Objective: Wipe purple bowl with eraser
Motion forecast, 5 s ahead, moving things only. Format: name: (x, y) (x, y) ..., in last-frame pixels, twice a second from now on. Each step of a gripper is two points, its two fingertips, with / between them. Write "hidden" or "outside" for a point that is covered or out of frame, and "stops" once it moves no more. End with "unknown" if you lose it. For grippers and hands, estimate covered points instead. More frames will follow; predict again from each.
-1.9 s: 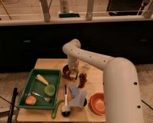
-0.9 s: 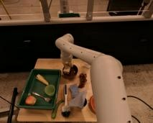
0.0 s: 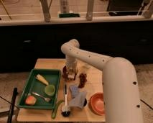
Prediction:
white eraser: (71, 76) (74, 72) (70, 69) (66, 73) (69, 74) (72, 73) (70, 70) (64, 73) (68, 76) (72, 73) (71, 71)
robot's right gripper: (72, 74)/(71, 74) (75, 70)/(74, 70) (70, 68)/(69, 68) (65, 71)/(64, 71) (71, 73)/(70, 73) (74, 71)/(73, 71) (71, 68)/(70, 68) (64, 71)/(64, 71) (69, 74)/(68, 74) (74, 72)/(73, 72) (72, 69)/(71, 69)

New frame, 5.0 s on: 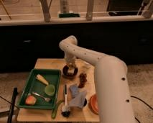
white eraser: (71, 71) (65, 71) (68, 75) (71, 72) (70, 69) (67, 69) (69, 71) (71, 69) (70, 68) stops
robot's right gripper: (72, 69)/(71, 69) (66, 70)/(65, 70) (69, 73)/(68, 73) (73, 72)/(72, 71) (72, 67)/(71, 67) (67, 67)/(66, 67) (69, 70)/(68, 70) (72, 68)/(71, 68) (71, 67)/(70, 66) stops

